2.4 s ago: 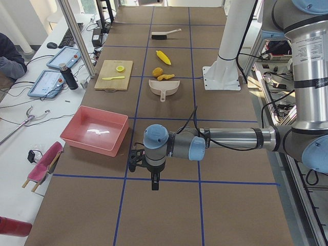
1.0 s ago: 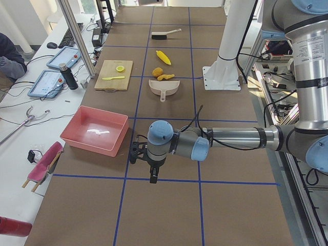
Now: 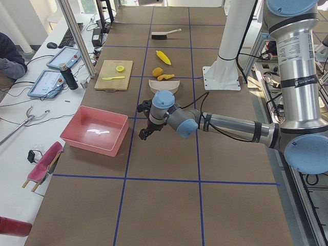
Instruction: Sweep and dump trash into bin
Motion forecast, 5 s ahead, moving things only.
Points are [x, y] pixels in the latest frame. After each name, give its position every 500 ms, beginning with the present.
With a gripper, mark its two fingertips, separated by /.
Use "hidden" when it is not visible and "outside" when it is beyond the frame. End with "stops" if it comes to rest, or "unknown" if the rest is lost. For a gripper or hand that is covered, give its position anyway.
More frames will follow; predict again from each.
beige hand brush with black bristles: [164, 34] [164, 34] [164, 34] [164, 34] [164, 34] [164, 34] [164, 34] [164, 34] [161, 32] [157, 30] [158, 34]
robot's left gripper: [145, 137]/[158, 129] [148, 110]/[162, 109] [153, 103]/[166, 102] [154, 101]/[167, 100] [156, 100]/[169, 99] [159, 94]/[171, 93] [160, 94]/[172, 93] [158, 96]/[171, 95] [156, 98]/[168, 98] stops
robot's right gripper: [160, 1]/outside [166, 13]/[167, 9] [169, 23]/[169, 19] [171, 30]/[171, 26] [172, 35]/[171, 30] [174, 36]/[174, 31] [177, 34]/[177, 31] [177, 35]/[177, 32] [177, 35]/[176, 33] [173, 30]/[173, 29] [171, 35]/[171, 33]

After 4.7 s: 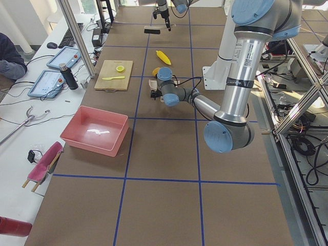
beige hand brush with black bristles: [156, 30] [159, 36] [161, 42] [164, 48] [161, 52] [158, 56] [156, 57] [157, 52] [160, 52] [164, 55] [169, 58]
yellow corn cob: [163, 57] [164, 58] [164, 58] [164, 59] [164, 61] [164, 64] [163, 66] stops
robot's right gripper: [171, 31]/[171, 30] [172, 37]/[172, 36] [175, 43]/[174, 41] [179, 48]/[178, 46] [178, 52]/[178, 50] [173, 58]/[173, 56] [170, 61]/[170, 60] [167, 53]/[168, 52] [183, 54]/[183, 53] [186, 53]/[186, 51] [186, 56]/[186, 54]

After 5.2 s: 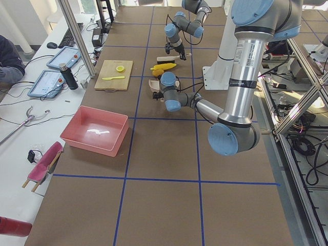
beige hand brush with black bristles: [171, 59] [169, 65] [167, 70] [168, 73] [168, 72] [165, 62] [161, 49] [159, 44] [158, 41] [160, 35] [162, 29]
beige dustpan: [164, 88] [164, 88] [164, 88] [164, 88] [164, 88] [164, 88] [163, 88] [161, 88] [160, 88] [148, 98] [135, 107]
yellow corn cob: [163, 67] [163, 71] [162, 76] [162, 79] [162, 80] [162, 80] [160, 80] [158, 80] [157, 79] [145, 90] [132, 101]
brownish toy potato: [157, 72] [156, 76] [155, 80] [155, 83] [155, 84] [155, 84] [155, 85] [153, 85] [153, 84] [141, 97] [129, 109]
toy ginger root: [166, 77] hidden hidden hidden hidden hidden hidden hidden hidden hidden [143, 108]
robot's left gripper: [157, 99]/[170, 98] [157, 99]/[170, 99] [157, 99]/[170, 99] [157, 100]/[170, 99] [157, 100]/[170, 99] [159, 99]/[169, 99] [163, 100]/[165, 99] [164, 99]/[164, 99] [165, 98]/[165, 98] [159, 102]/[160, 102] [151, 121]/[151, 120]
robot's right gripper: [186, 60]/[186, 57] [183, 67]/[183, 65] [182, 73]/[182, 71] [184, 78]/[184, 76] [183, 79]/[184, 77] [181, 68]/[181, 66] [177, 51]/[177, 49] [175, 47]/[175, 45] [173, 43]/[173, 41] [173, 36]/[173, 34] [177, 29]/[176, 27]

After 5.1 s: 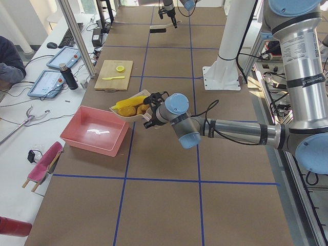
beige hand brush with black bristles: [162, 28] [166, 27] [166, 29] [166, 32] [166, 33] stops
beige dustpan: [133, 109] [126, 133] [111, 137] [95, 139] [95, 137] [97, 134] [95, 129] [92, 123] [89, 116] [98, 107] [120, 94]
yellow corn cob: [130, 103] [120, 127] [106, 130] [91, 129] [86, 128] [82, 128] stops
brownish toy potato: [127, 111] [120, 137] [103, 139] [85, 138] [86, 138] [90, 138] [92, 138] stops
toy ginger root: [143, 108] [136, 130] [120, 133] [101, 133] [101, 130] [103, 127] [105, 127] [108, 130] [110, 132] stops
robot's left gripper: [150, 125]/[151, 124] [148, 144]/[148, 144] [133, 145]/[133, 145] [115, 141]/[115, 141] [113, 136]/[113, 136] [111, 130]/[112, 130] [116, 136]/[117, 136] [109, 132]/[109, 131] [99, 123]/[100, 123] [89, 101]/[89, 101] [115, 83]/[115, 83]
robot's right gripper: [177, 28]/[177, 26] [181, 26]/[181, 25] [180, 29]/[180, 28] [180, 31]/[179, 30] [179, 32]/[179, 31] [179, 33]/[178, 32] [178, 34]/[177, 30] [173, 31]/[172, 26] [167, 29]/[167, 24] [159, 17]/[161, 12] [159, 10]/[160, 5]

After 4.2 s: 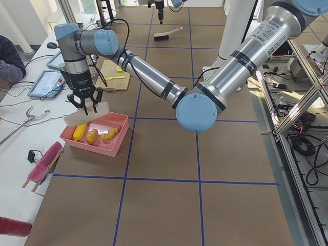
beige dustpan: [87, 113] [109, 101] [131, 88] [153, 76] [160, 78] [166, 83] [167, 87] [168, 90] stops
robot's left gripper: [92, 114]/[93, 114] [96, 90]/[97, 90] [134, 82]/[135, 82] [155, 84]/[155, 84] [160, 90]/[161, 90] [166, 94]/[166, 94] [167, 95]/[167, 95] [166, 95]/[169, 95] [160, 92]/[173, 94] [149, 109]/[162, 108] [150, 137]/[158, 126]
robot's right gripper: [163, 24]/[164, 20] [158, 12]/[160, 7] [161, 9]/[162, 4] [162, 6]/[164, 1] stops

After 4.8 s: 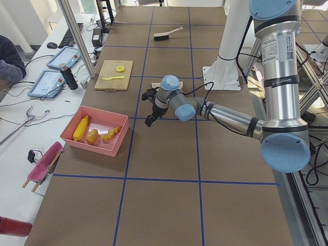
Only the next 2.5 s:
robot's left gripper: [148, 125]/[159, 117] [152, 158]/[156, 143] [156, 177]/[155, 159] [160, 182]/[157, 164] [157, 184]/[155, 166] [162, 185]/[159, 166]

